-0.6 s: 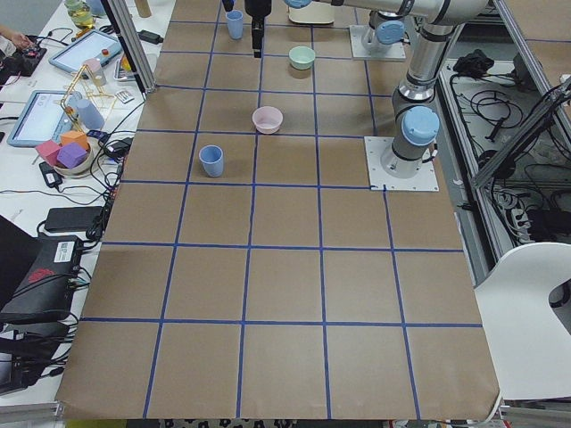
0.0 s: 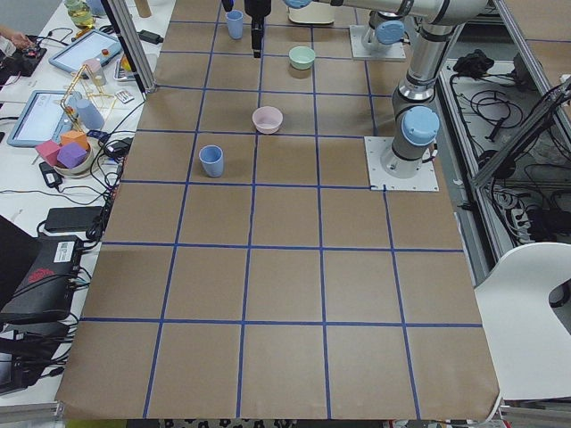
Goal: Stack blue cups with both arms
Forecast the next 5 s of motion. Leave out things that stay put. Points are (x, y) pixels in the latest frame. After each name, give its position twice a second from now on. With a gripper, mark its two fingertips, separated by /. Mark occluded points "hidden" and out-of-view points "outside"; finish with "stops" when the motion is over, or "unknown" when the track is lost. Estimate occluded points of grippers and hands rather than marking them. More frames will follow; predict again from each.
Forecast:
blue cup: (211, 161) (211, 161) (211, 161) (211, 161) (211, 161) (211, 161) (205, 150) (204, 127) (210, 104) (215, 81) (216, 75)
right gripper: (257, 58)/(257, 53) (245, 75)/(245, 69) (233, 92)/(233, 86) (221, 110)/(221, 104) (214, 138)/(215, 131) (209, 155)/(210, 149) (204, 141)/(204, 138) (204, 118)/(204, 115) (209, 96)/(209, 92) (215, 73)/(215, 69) (217, 63)/(217, 59)

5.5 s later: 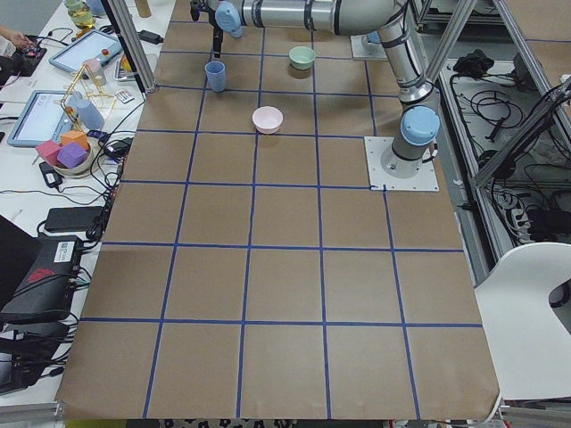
blue cup: (235, 24) (229, 21) (223, 17) (219, 26) (216, 39) (215, 50) (215, 60) (215, 62) stops
left gripper: (231, 16)/(237, 16) (225, 11)/(231, 11) (219, 6)/(225, 6) (216, 14)/(222, 14) (213, 29)/(220, 29) (213, 39)/(219, 39) (212, 48)/(219, 48) outside outside outside outside
right gripper: (217, 58)/(218, 53) (238, 58)/(238, 53) (259, 58)/(259, 53) (264, 61)/(264, 55) stops

